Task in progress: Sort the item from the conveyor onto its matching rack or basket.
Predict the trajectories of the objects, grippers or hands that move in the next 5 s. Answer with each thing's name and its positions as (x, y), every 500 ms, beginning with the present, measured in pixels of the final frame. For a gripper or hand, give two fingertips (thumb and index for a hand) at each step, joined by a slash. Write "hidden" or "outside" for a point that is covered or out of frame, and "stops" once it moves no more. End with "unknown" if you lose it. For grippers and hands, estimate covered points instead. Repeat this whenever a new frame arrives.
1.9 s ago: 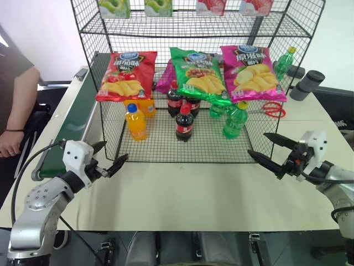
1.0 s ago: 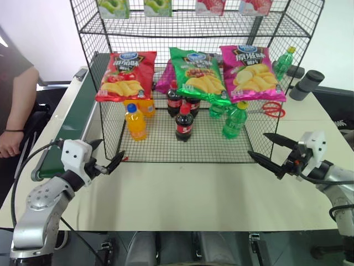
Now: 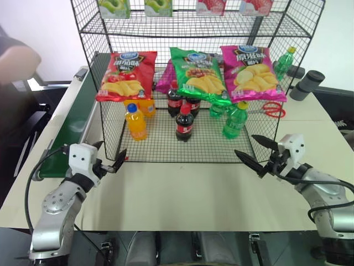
cola bottle with red cap: (184, 123) (184, 123) (184, 123) (126, 82) (68, 40) (69, 36) (83, 48) (90, 56) (86, 61) (83, 68) (77, 76)
left gripper: (103, 141)/(127, 149) (104, 142)/(127, 150) (104, 142)/(127, 150) (99, 141)/(123, 148) (95, 140)/(120, 146) (85, 139)/(111, 145) (65, 140)/(94, 142) (46, 142)/(77, 141) (45, 141)/(76, 140) (46, 140)/(77, 138) (48, 139)/(79, 139)
right gripper: (252, 135)/(234, 150) (250, 136)/(233, 151) (249, 137)/(233, 151) (247, 135)/(231, 150) (245, 134)/(229, 148) (243, 132)/(227, 147) (242, 130)/(225, 145) (236, 130)/(219, 146) (228, 135)/(212, 151) (227, 134)/(211, 150) (219, 138)/(206, 156)
human hand: outside outside (184, 112)/(192, 109) (120, 68)/(130, 65) (56, 23)/(67, 20) (49, 16)/(64, 14) (57, 20)/(74, 18) outside outside outside outside

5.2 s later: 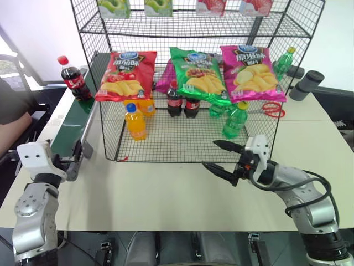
cola bottle with red cap: (75, 80) (69, 89) (64, 100) (57, 112) (48, 125) (47, 121) (47, 118) (59, 105) (119, 119) (170, 131) (174, 134)
left gripper: (49, 140)/(80, 140) (49, 141)/(79, 141) (46, 143)/(76, 142) (36, 144)/(67, 141) (32, 146)/(63, 142) (31, 135)/(63, 132) (30, 124)/(64, 121) (46, 108)/(80, 105) (109, 117)/(137, 124) (163, 127)/(185, 141) (166, 127)/(188, 144)
right gripper: (212, 141)/(202, 162) (203, 142)/(193, 164) (203, 141)/(193, 163) (203, 140)/(192, 161) (201, 139)/(191, 160) (201, 139)/(190, 161) (200, 139)/(190, 162) (200, 140)/(189, 162) (194, 137)/(184, 160) (188, 135)/(177, 158) (185, 137)/(174, 159)

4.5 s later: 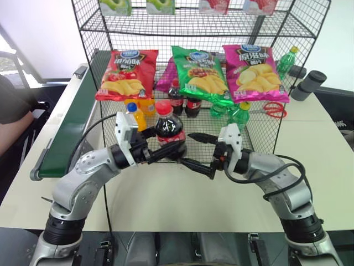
cola bottle with red cap: (170, 131) (174, 134) (177, 137) (182, 137) (193, 127) (190, 126) (188, 124) stops
left gripper: (163, 127)/(185, 141) (166, 127)/(188, 144) (169, 126)/(190, 147) (162, 122)/(180, 143) (128, 122)/(149, 137) (125, 125)/(147, 140) (129, 129)/(149, 144) (131, 132)/(151, 147) (129, 135)/(150, 149) (113, 141)/(135, 153) (101, 146)/(124, 157)
right gripper: (188, 135)/(177, 158) (185, 137)/(174, 159) (183, 140)/(171, 159) (186, 139)/(174, 155) (198, 130)/(185, 141) (198, 129)/(184, 136) (195, 128)/(180, 134) (194, 127)/(178, 135) (204, 126)/(185, 137) (229, 130)/(212, 144) (257, 133)/(241, 149)

